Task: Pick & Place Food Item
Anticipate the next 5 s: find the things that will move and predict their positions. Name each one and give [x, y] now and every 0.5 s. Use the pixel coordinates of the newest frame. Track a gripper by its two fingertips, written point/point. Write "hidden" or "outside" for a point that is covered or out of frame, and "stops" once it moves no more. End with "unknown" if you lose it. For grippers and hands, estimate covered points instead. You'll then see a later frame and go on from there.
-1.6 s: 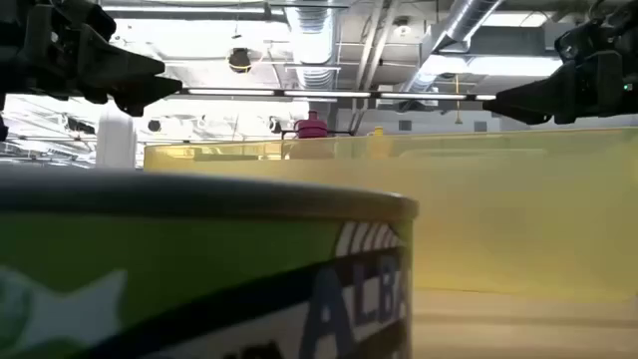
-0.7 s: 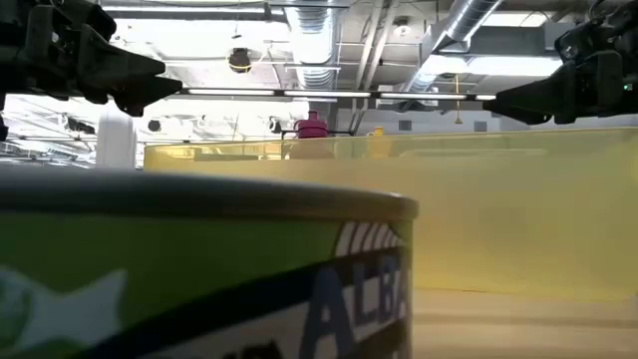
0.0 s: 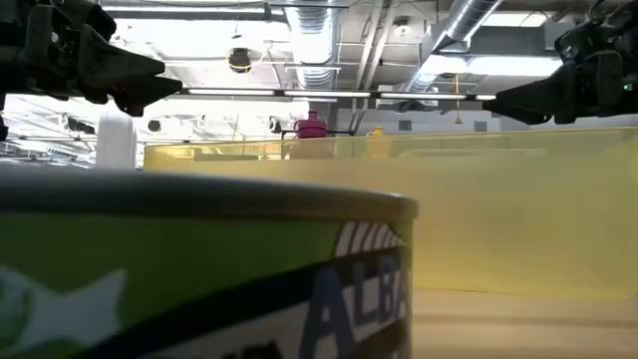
robot's left gripper: [185, 80]/[170, 63] [185, 80]/[170, 63] [185, 80]/[170, 63] [185, 80]/[170, 63] [185, 80]/[170, 63] [186, 62]/[172, 38] [187, 66]/[173, 41] [195, 92]/[181, 76] [198, 94]/[185, 79] stops
robot's right gripper: [493, 99]/[483, 106] [493, 99]/[483, 106] [493, 99]/[483, 106] [493, 99]/[483, 106] [493, 99]/[483, 106] [493, 99]/[483, 106] [493, 85]/[483, 102] [492, 86]/[483, 108] [475, 108]/[467, 129] [481, 152]/[467, 160] [410, 147]/[402, 156]

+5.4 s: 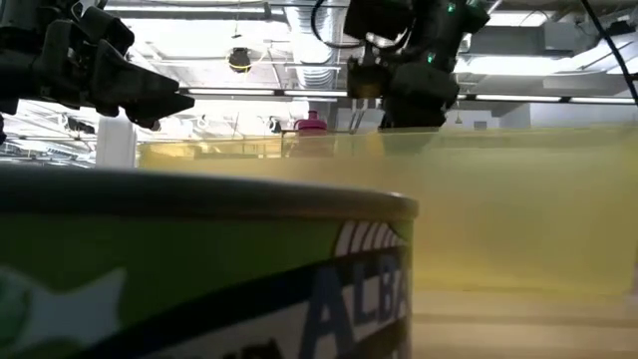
translucent yellow plastic bin: [390, 213] [388, 214] [386, 214] [383, 215] [373, 215] stops
robot's right gripper: [391, 185]/[387, 188] [394, 216]/[389, 211] [393, 219]/[389, 215] [389, 200]/[385, 198] [378, 172]/[374, 172] [373, 177]/[371, 176] [376, 199]/[371, 199] [371, 204]/[368, 203] [377, 198]/[375, 198] [348, 164]/[348, 164] [360, 167]/[357, 170]

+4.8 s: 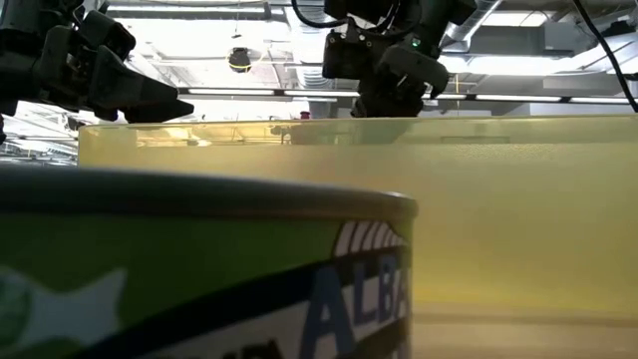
translucent yellow plastic bin: [369, 215] [369, 215] [337, 206] [327, 207] stops
long red-orange toy food: hidden hidden hidden hidden [249, 127] [230, 72] [216, 0] [302, 18] [378, 52] [409, 92] hidden
robot's right gripper: [358, 169]/[357, 169] [351, 168]/[353, 178] [352, 223]/[354, 226] [352, 219]/[353, 214] [304, 174]/[305, 174] [181, 23]/[191, 43] outside outside/[297, 8] [370, 40]/[382, 51] [390, 84]/[407, 87] [409, 124]/[428, 123]

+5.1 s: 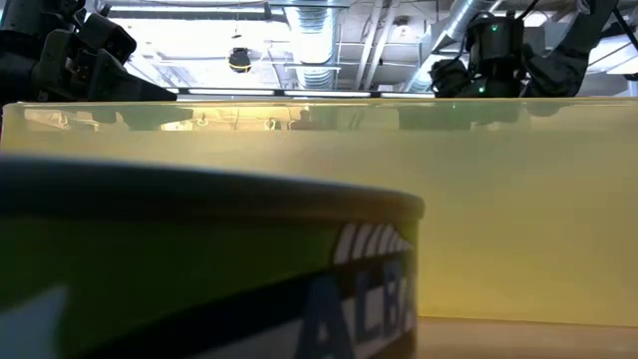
robot's right gripper: [411, 125]/[429, 124] [410, 135]/[427, 133] [423, 146]/[438, 145] [452, 164]/[466, 164] [448, 187]/[461, 187] [443, 200]/[456, 199] [429, 185]/[444, 184] [417, 172]/[435, 172] [365, 48]/[379, 58] outside [378, 28]/[384, 47]

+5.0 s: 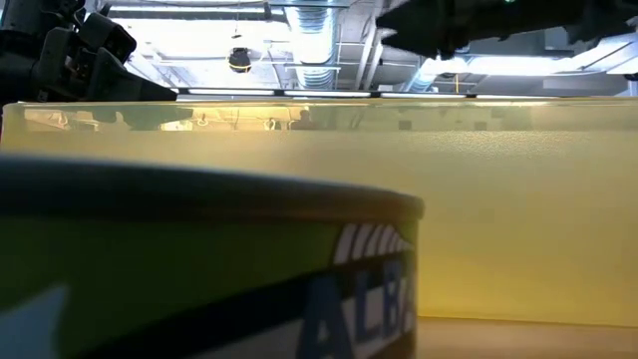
robot's right gripper: [378, 28]/[384, 47] [406, 66]/[419, 95] [452, 108]/[477, 133] [490, 135]/[524, 159] [498, 178]/[533, 191] [469, 200]/[500, 207] [478, 201]/[487, 202] [467, 165]/[467, 165] [446, 151]/[447, 151] [446, 157]/[472, 166] [441, 170]/[485, 178]

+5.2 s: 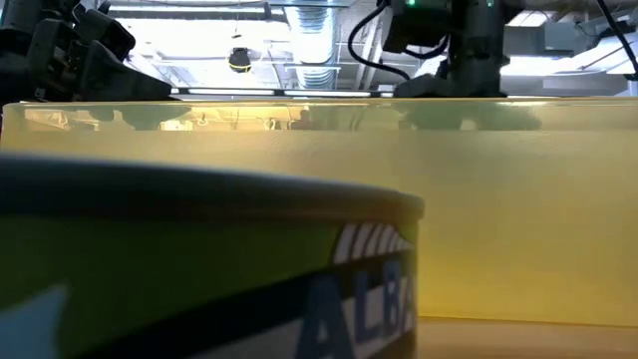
round dark red toy food: hidden hidden hidden [362, 126] [366, 101] [371, 71] [387, 77] [406, 101] hidden hidden hidden
robot's left gripper: [193, 100]/[175, 83] [193, 101]/[175, 83] [193, 101]/[176, 84] [193, 102]/[176, 85] [193, 104]/[176, 88] [191, 110]/[174, 95] [191, 113]/[174, 99] stops
robot's right gripper: [433, 184]/[480, 194] [419, 226]/[464, 232] [419, 204]/[450, 210] [343, 111]/[364, 124] [301, 26]/[316, 48] [339, 34]/[344, 54] [386, 45]/[387, 68] [395, 93]/[414, 107] [417, 95]/[440, 103] [412, 125]/[434, 128] [420, 161]/[440, 161]

